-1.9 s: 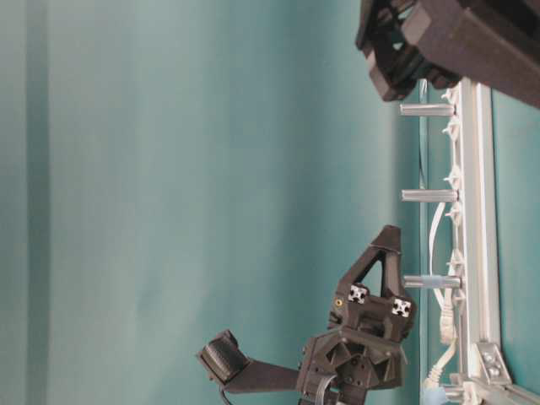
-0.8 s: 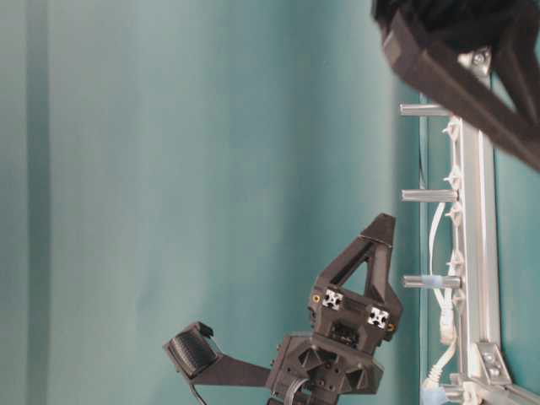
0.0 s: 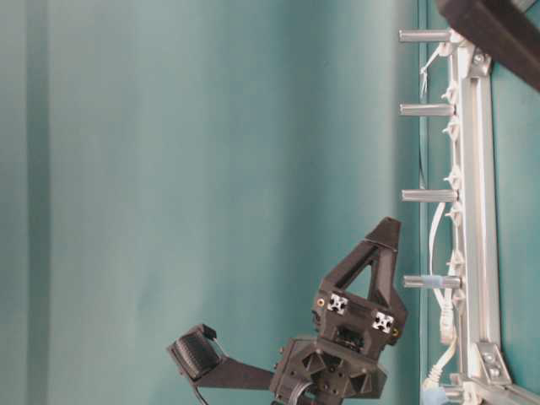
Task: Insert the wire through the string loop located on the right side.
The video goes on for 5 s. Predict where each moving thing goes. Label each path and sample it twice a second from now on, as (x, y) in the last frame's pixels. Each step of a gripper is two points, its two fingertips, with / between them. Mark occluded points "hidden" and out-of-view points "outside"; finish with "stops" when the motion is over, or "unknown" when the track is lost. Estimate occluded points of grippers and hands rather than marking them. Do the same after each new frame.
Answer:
left gripper: (394, 219)/(391, 219) (395, 219)/(392, 219) (395, 219)/(392, 219) (396, 219)/(393, 218) (398, 217)/(396, 216) (398, 216)/(395, 216) (397, 214)/(394, 214) (397, 213)/(394, 213) (396, 213)/(394, 212) (392, 209)/(390, 208) (390, 205)/(388, 204)

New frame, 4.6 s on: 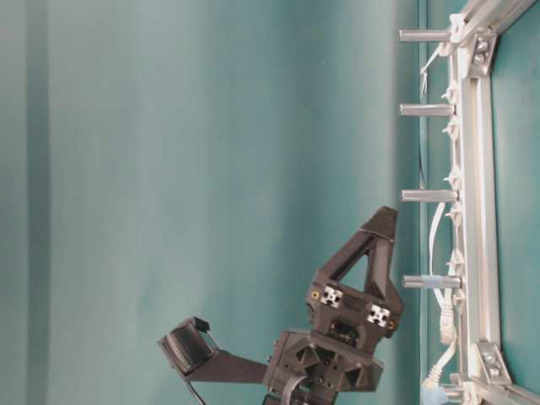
left gripper: (391, 208)/(389, 208) (390, 205)/(387, 204) (388, 201)/(386, 200) (386, 196)/(384, 196) (386, 196)/(383, 196) (386, 196)/(383, 196) (386, 196)/(383, 196) (385, 195)/(382, 195) (384, 194)/(381, 193) (385, 194)/(383, 194) (385, 189)/(382, 189)

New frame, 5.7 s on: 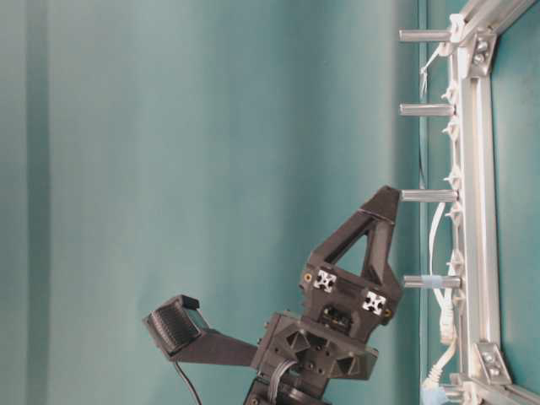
left gripper: (394, 188)/(391, 187) (395, 188)/(392, 187) (425, 184)/(422, 183) (502, 199)/(500, 198) (538, 194)/(535, 191) outside outside outside outside outside outside

